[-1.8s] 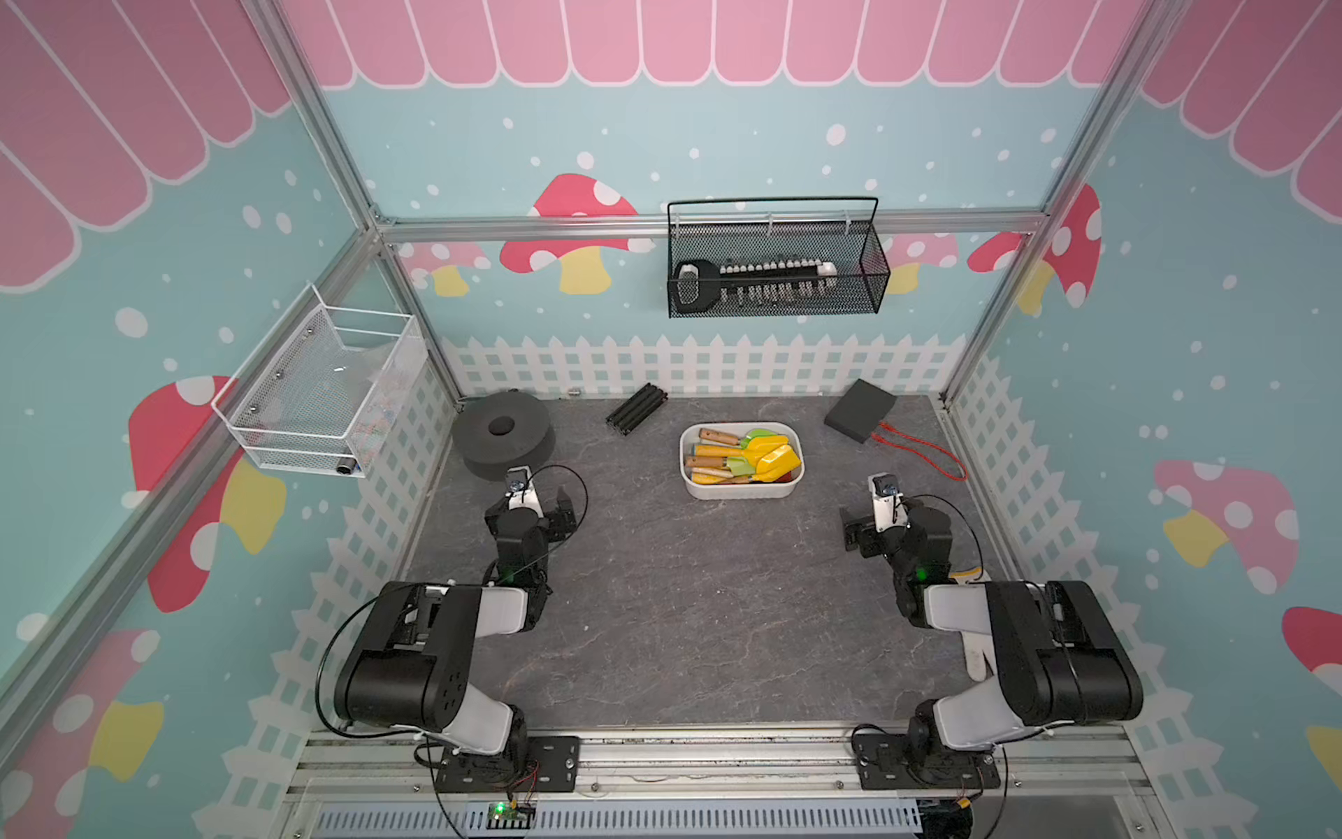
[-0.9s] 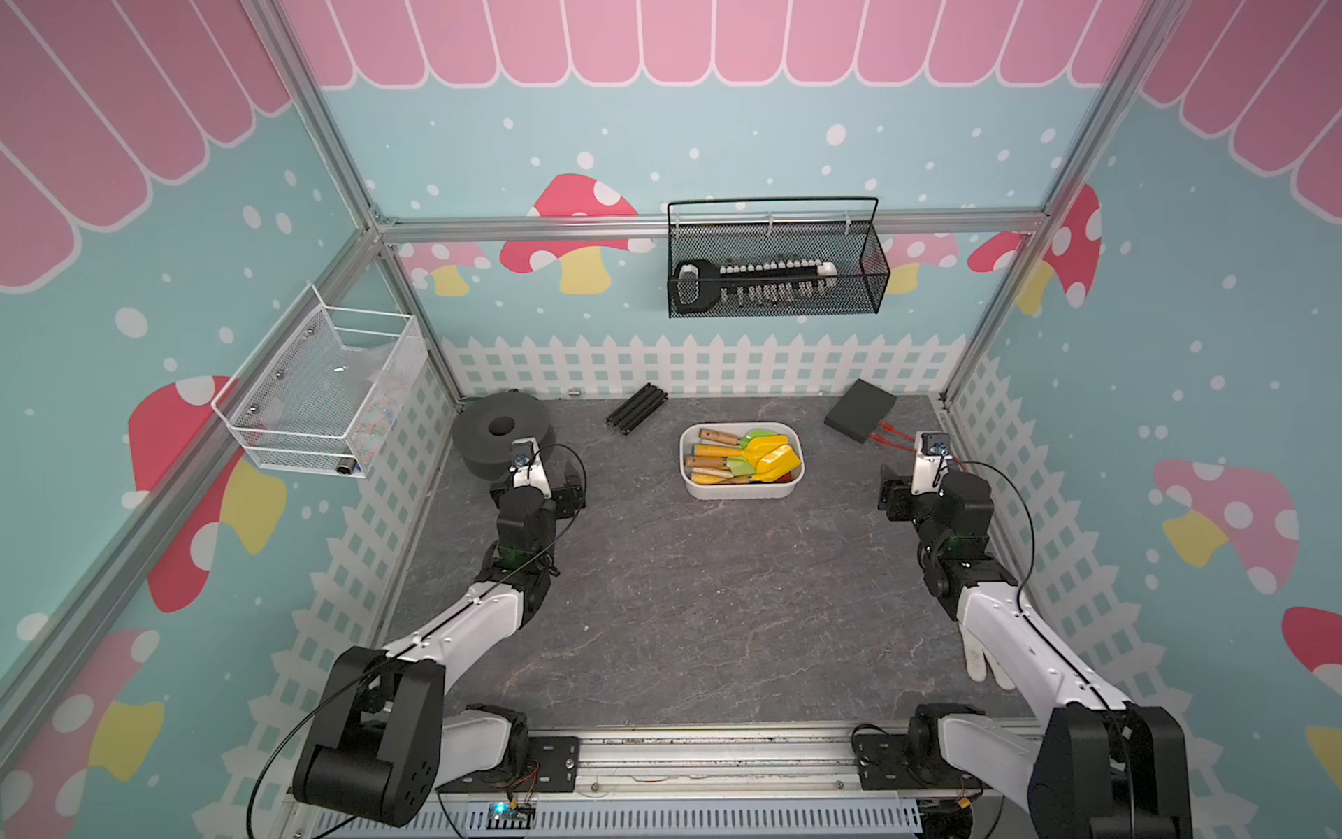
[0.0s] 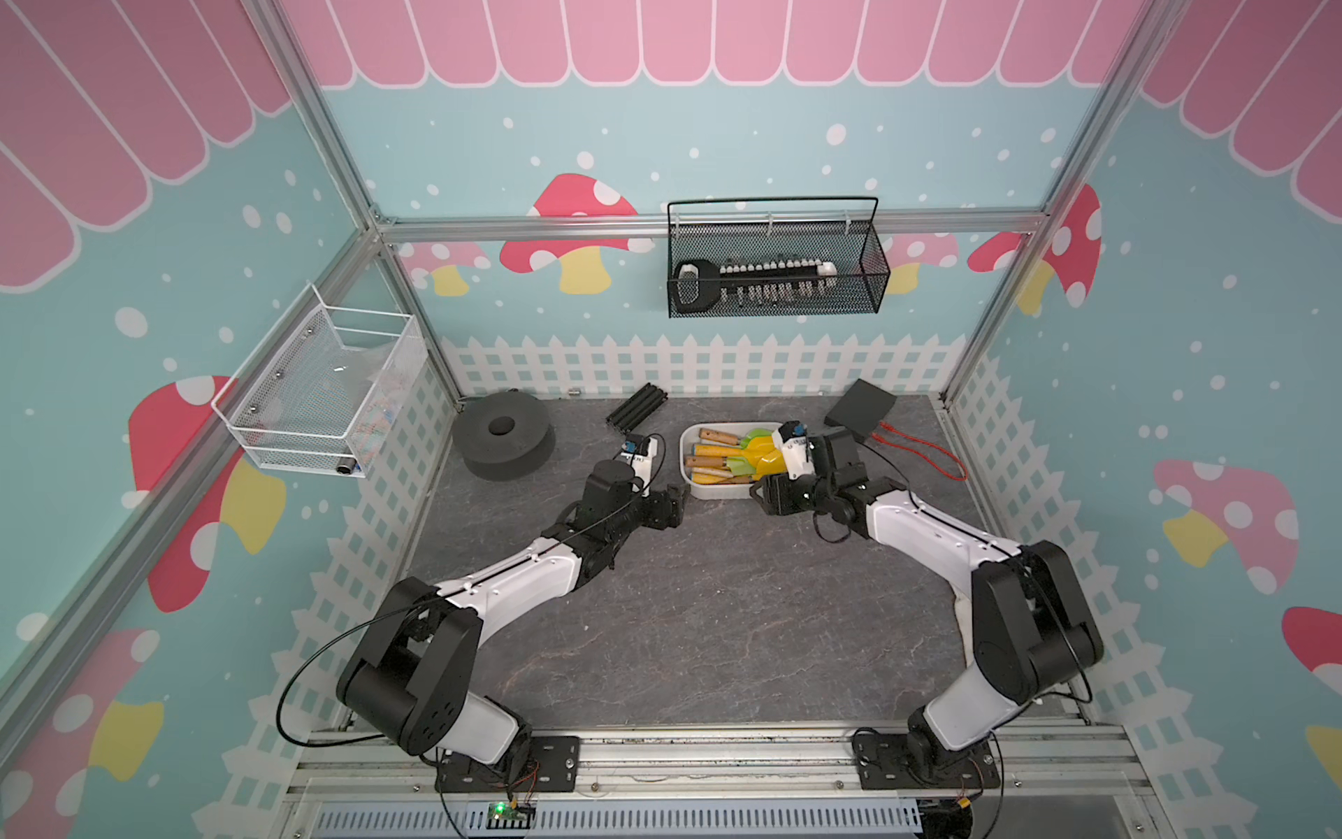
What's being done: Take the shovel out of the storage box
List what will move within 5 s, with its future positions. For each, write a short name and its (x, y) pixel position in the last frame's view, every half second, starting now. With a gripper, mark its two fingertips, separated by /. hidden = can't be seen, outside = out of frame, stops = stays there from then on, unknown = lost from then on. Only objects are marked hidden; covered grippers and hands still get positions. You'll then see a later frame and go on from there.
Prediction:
white storage box: (740, 459) (740, 459) (740, 463) (740, 467) (740, 469) (739, 468) (742, 469) (725, 486) (690, 516) (653, 547) (637, 560)
yellow shovel with wooden handle: (757, 468) (757, 468) (757, 472) (757, 476) (757, 478) (755, 477) (759, 477) (742, 491) (707, 516) (669, 543) (654, 552)
yellow shovel with blue-tipped handle: (744, 451) (744, 451) (744, 455) (743, 459) (742, 461) (741, 461) (744, 461) (726, 478) (690, 507) (651, 537) (635, 550)
green shovel with wooden handle: (742, 440) (742, 440) (741, 444) (741, 447) (740, 448) (739, 447) (742, 448) (724, 466) (686, 496) (645, 527) (629, 539)
pale green shovel: (728, 466) (728, 466) (727, 470) (726, 474) (725, 476) (725, 476) (728, 476) (713, 494) (682, 527) (647, 563) (633, 577)
robot's left gripper: (651, 481)/(688, 488) (644, 486)/(683, 495) (627, 489)/(666, 492) (625, 492)/(664, 496) (625, 493)/(665, 497) (626, 494)/(665, 498) (626, 494)/(665, 499) (600, 494)/(637, 490) (581, 499)/(619, 493) (582, 503)/(619, 499) (592, 517)/(616, 516)
robot's right gripper: (752, 491)/(777, 486) (734, 484)/(744, 470) (726, 484)/(730, 470) (721, 486)/(724, 468) (722, 495)/(726, 472) (726, 505)/(727, 489) (725, 505)/(725, 495) (720, 515)/(719, 512) (669, 589)/(667, 586) (686, 626)/(658, 595) (660, 607)/(650, 579)

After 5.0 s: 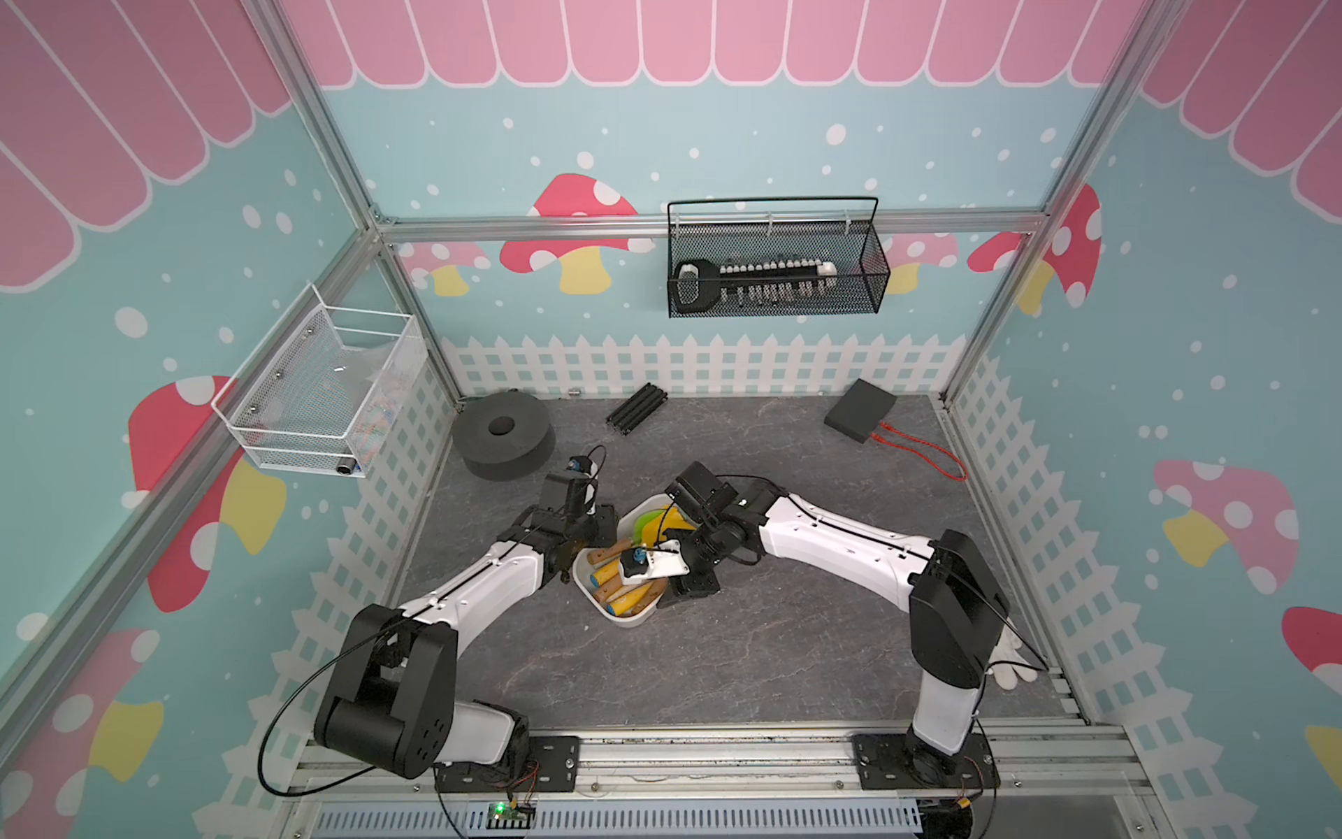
white storage box: (637, 560) (637, 560) (640, 556) (645, 528) stops
yellow shovel with wooden handle: (654, 552) (654, 552) (656, 547) (656, 516) (643, 513) (640, 514) (640, 515) (640, 517) (640, 518) (640, 518) (637, 496)
yellow shovel with blue-tipped handle: (635, 550) (635, 550) (637, 546) (637, 521) (626, 521) stops
green shovel with wooden handle: (629, 539) (629, 539) (629, 536) (622, 519) (611, 521) stops
pale green shovel: (633, 577) (635, 575) (636, 573) (648, 543) stops
robot's right gripper: (659, 606)/(651, 579) (665, 579)/(667, 553) (677, 561)/(682, 540) (658, 533)/(669, 520) (636, 528)/(651, 520) (642, 523)/(659, 515) (649, 530)/(665, 519) (644, 530)/(662, 519) (648, 527)/(658, 521) (649, 525)/(657, 521) (642, 508)/(650, 504)

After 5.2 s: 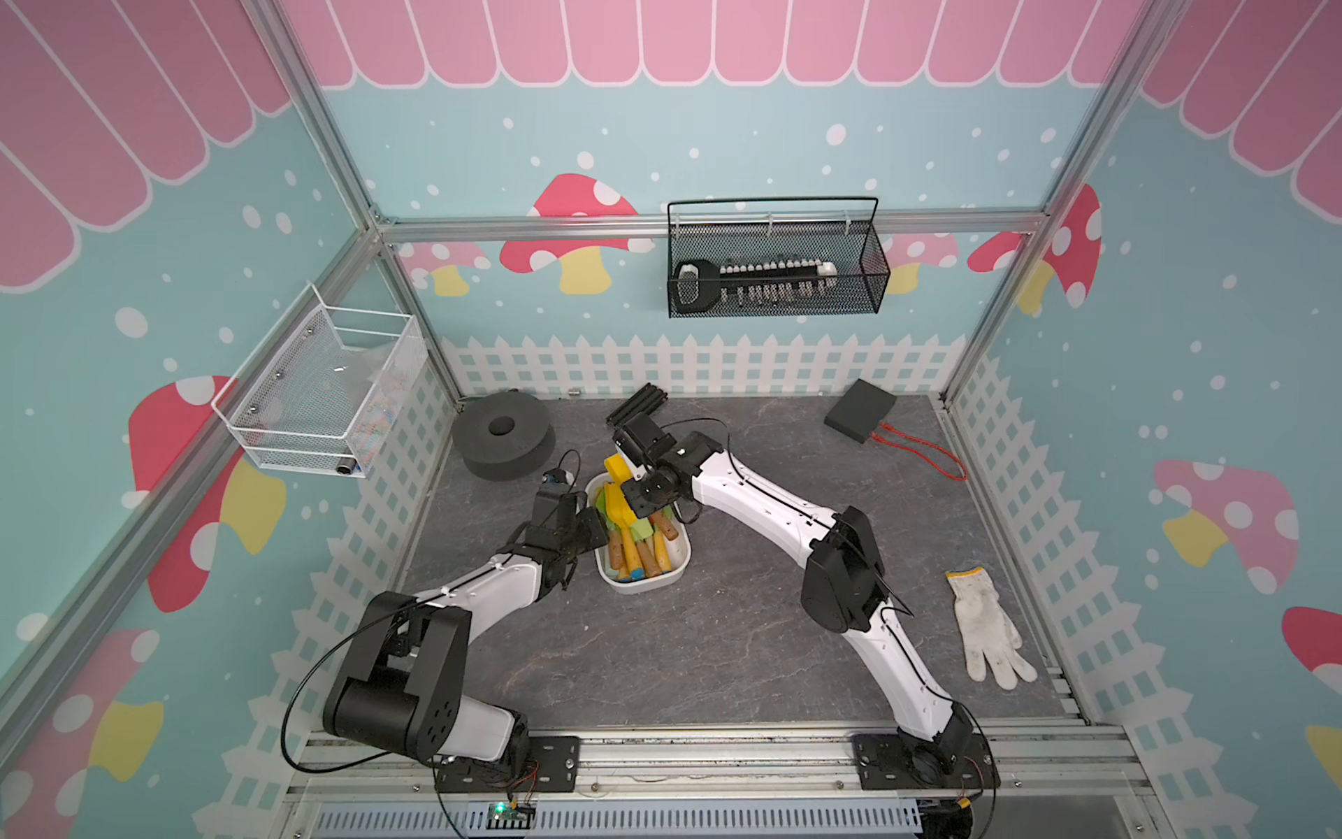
yellow shovel with wooden handle: (635, 485) (673, 457) (700, 443) (707, 457) stops
robot's right gripper: (641, 499)/(649, 494) (677, 470)/(685, 467) (700, 453)/(707, 453) (706, 468)/(714, 468) (705, 471)/(715, 472) (701, 471)/(719, 471) (698, 462)/(720, 459) (675, 487)/(697, 480) (649, 529)/(668, 520) (631, 533)/(651, 528) (625, 534)/(644, 530)

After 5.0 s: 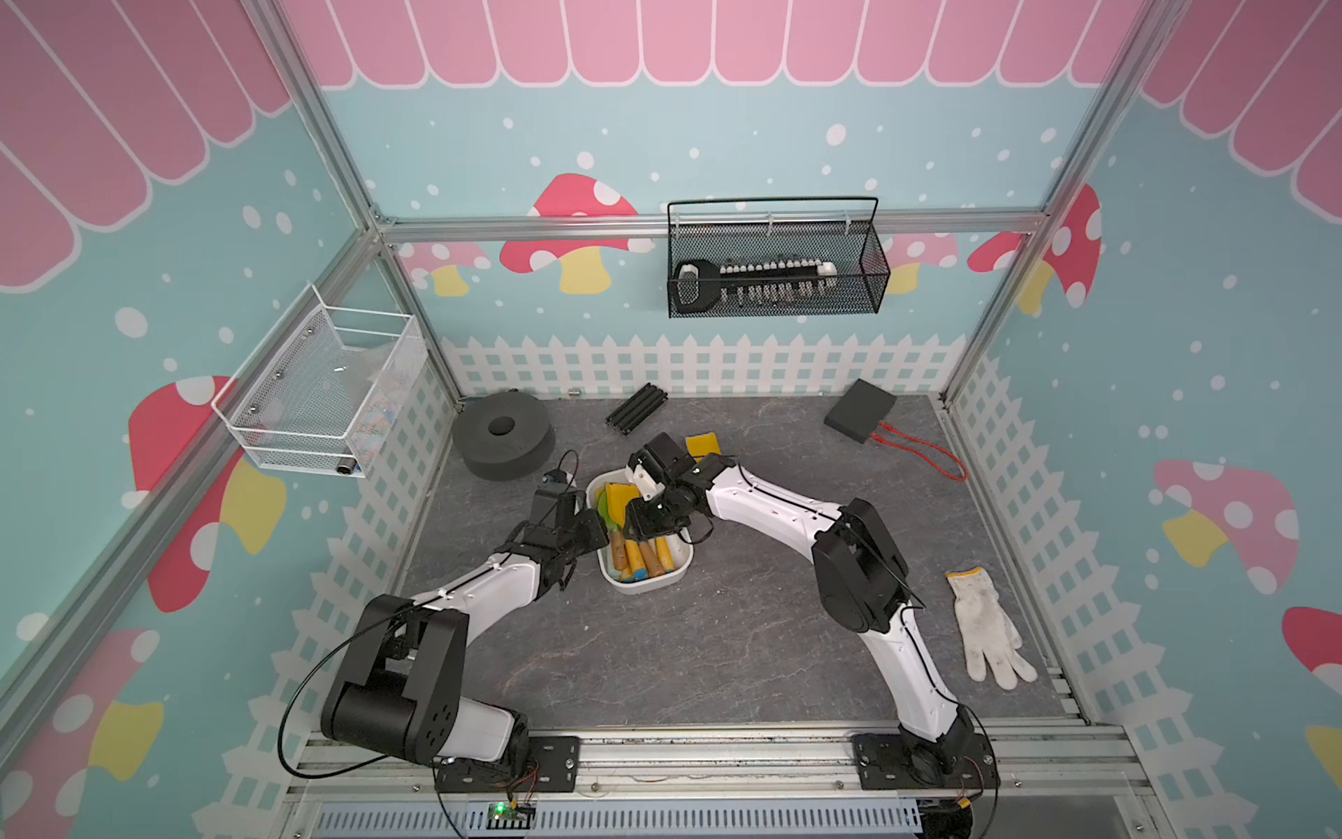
yellow shovel with blue-tipped handle: (627, 522) (626, 524) (625, 526) (625, 526) (627, 519) (634, 499) (658, 470) (709, 466) (729, 452) (739, 452) (738, 462)
robot's right gripper: (625, 534)/(644, 530) (620, 536)/(635, 531) (621, 537)/(632, 533) (623, 536)/(631, 534) (625, 532)/(633, 529) (629, 508)/(637, 506) (657, 482)/(664, 480) (709, 480)/(717, 479) (729, 460)/(737, 459) stops

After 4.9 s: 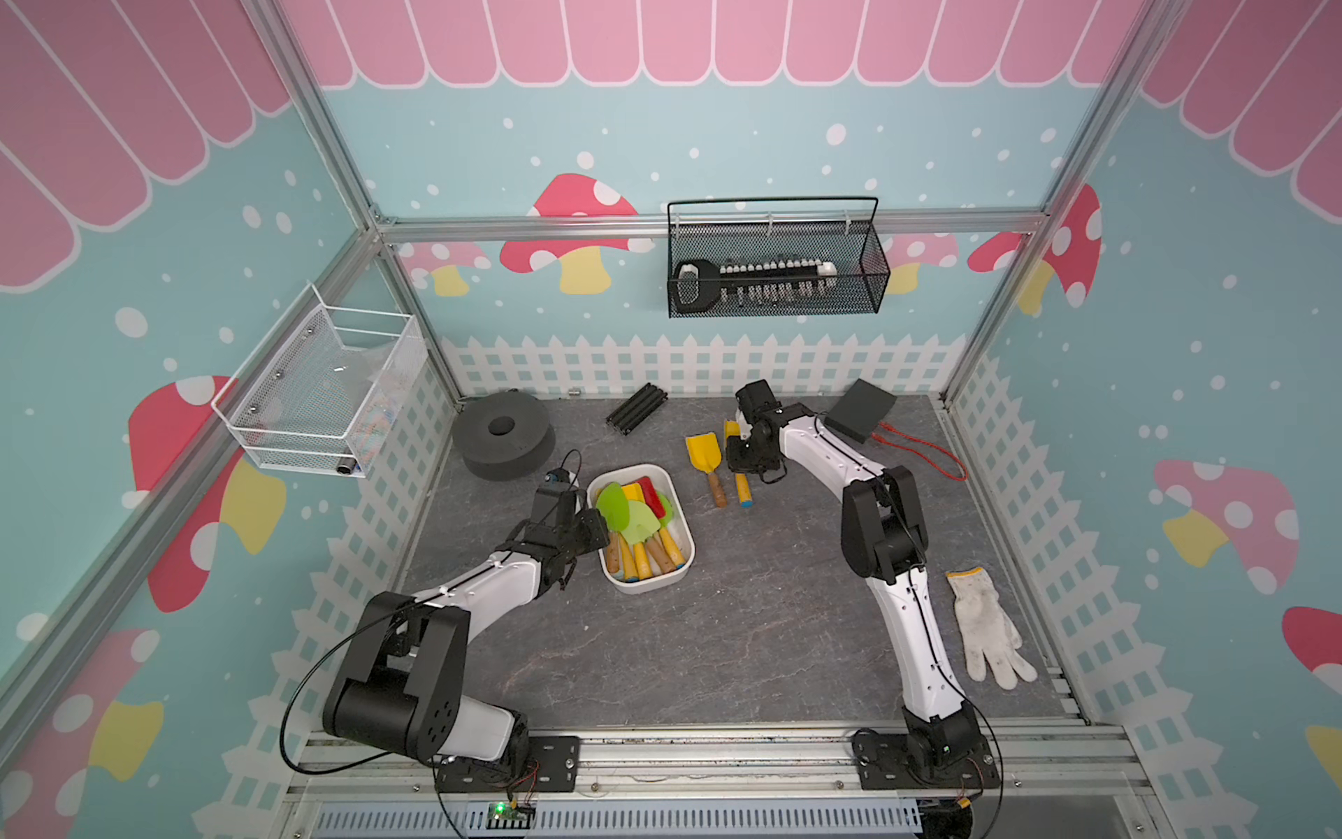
robot's right gripper: (734, 466)/(742, 466) (734, 469)/(743, 470) (731, 466)/(745, 468) (738, 468)/(758, 468) (717, 480)/(734, 477) (653, 523)/(668, 517) (627, 532)/(644, 532) (617, 538)/(633, 540) (605, 539)/(619, 541) stops

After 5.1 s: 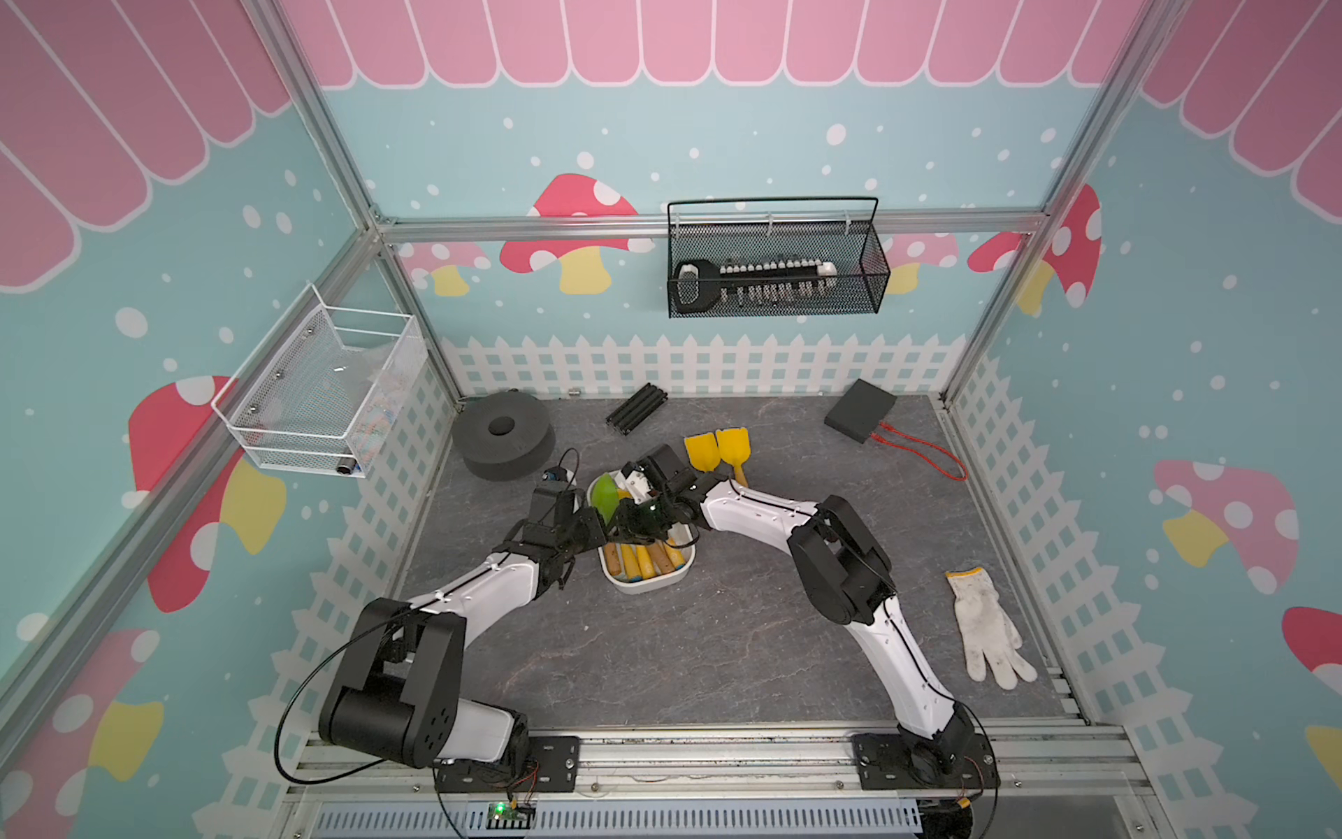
green shovel with wooden handle: (614, 520) (617, 516) (635, 489) (671, 468) (716, 456) (746, 451) (762, 448) stops
robot's right gripper: (603, 539)/(611, 540) (612, 536)/(620, 538) (626, 513)/(633, 514) (668, 491)/(676, 491) (716, 492)/(725, 491) (753, 469)/(763, 468) (758, 471)/(767, 471) (764, 469)/(773, 469) (762, 469)/(773, 470) (762, 467)/(778, 469) (768, 464)/(787, 465)

